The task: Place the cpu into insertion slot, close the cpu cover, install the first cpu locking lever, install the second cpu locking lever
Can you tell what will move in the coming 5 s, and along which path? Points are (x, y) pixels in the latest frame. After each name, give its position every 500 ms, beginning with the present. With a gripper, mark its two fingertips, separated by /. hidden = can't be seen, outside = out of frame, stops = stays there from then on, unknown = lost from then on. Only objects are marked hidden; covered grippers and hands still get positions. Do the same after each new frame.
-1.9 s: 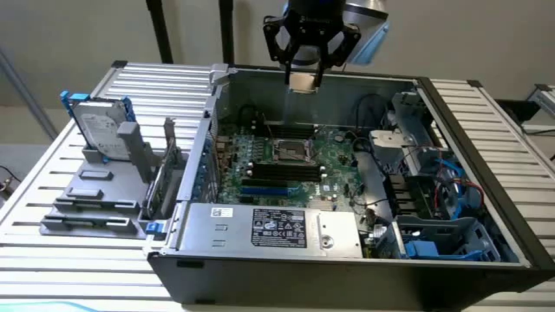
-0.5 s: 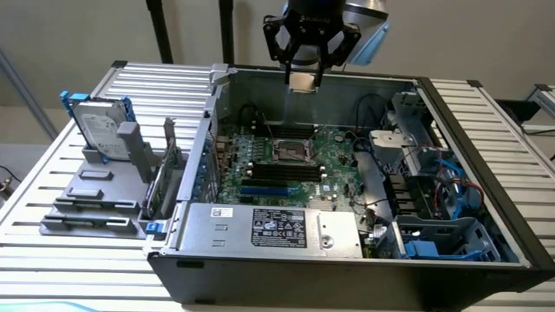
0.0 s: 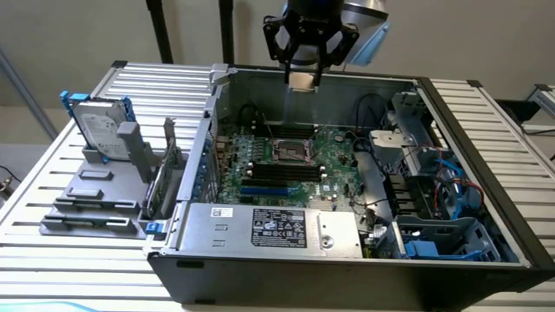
silver CPU chip: (302, 81) (301, 82) (300, 84) (300, 87) (300, 91) stops
gripper: (313, 82)/(288, 80) (312, 82)/(287, 80) (311, 85)/(287, 83) (311, 89)/(287, 87) (311, 92)/(287, 90) (310, 93)/(287, 91) stops

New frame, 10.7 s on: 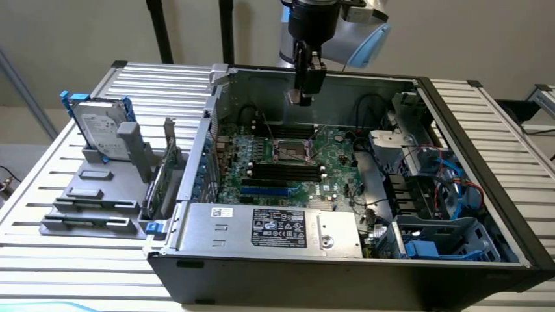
silver CPU chip: (297, 97) (296, 99) (296, 100) (296, 101) (296, 105) (296, 109) (296, 112) (296, 117) (295, 122) (295, 127) (294, 130)
gripper: (304, 105)/(299, 92) (303, 106)/(300, 93) (301, 108)/(300, 95) (301, 110)/(299, 97) (301, 111)/(299, 98) (301, 116)/(299, 103) (301, 120)/(299, 107) (300, 125)/(299, 111) (300, 131)/(299, 117) (300, 136)/(298, 122) (299, 140)/(298, 126)

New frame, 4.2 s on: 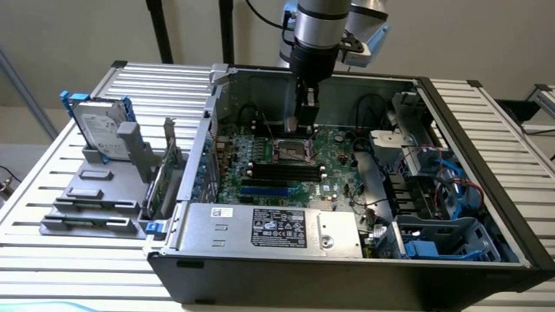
silver CPU chip: (295, 125) (294, 128) (294, 131) (293, 134) (293, 137) (292, 141) (292, 144) (292, 145) stops
gripper: (300, 133)/(299, 119) (300, 138)/(298, 124) (299, 142)/(298, 127) (299, 145)/(297, 131) (298, 148)/(296, 134) (297, 152)/(295, 137) (296, 155)/(295, 140) (295, 157)/(294, 143) stops

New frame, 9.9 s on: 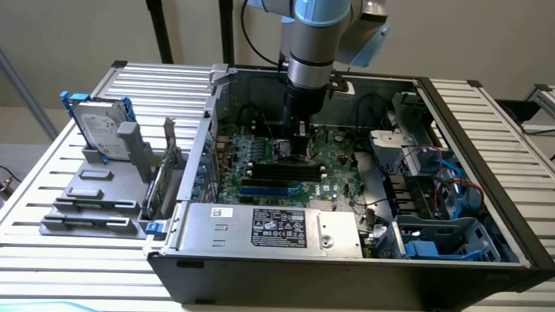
gripper: (293, 162)/(292, 144) (293, 160)/(292, 142) (292, 155)/(291, 139) (284, 151)/(284, 142) (275, 147)/(275, 144) (273, 145)/(273, 145) (273, 145)/(273, 144) (273, 145)/(273, 144) (274, 144)/(274, 144) (283, 141)/(283, 141) (294, 135)/(294, 135)

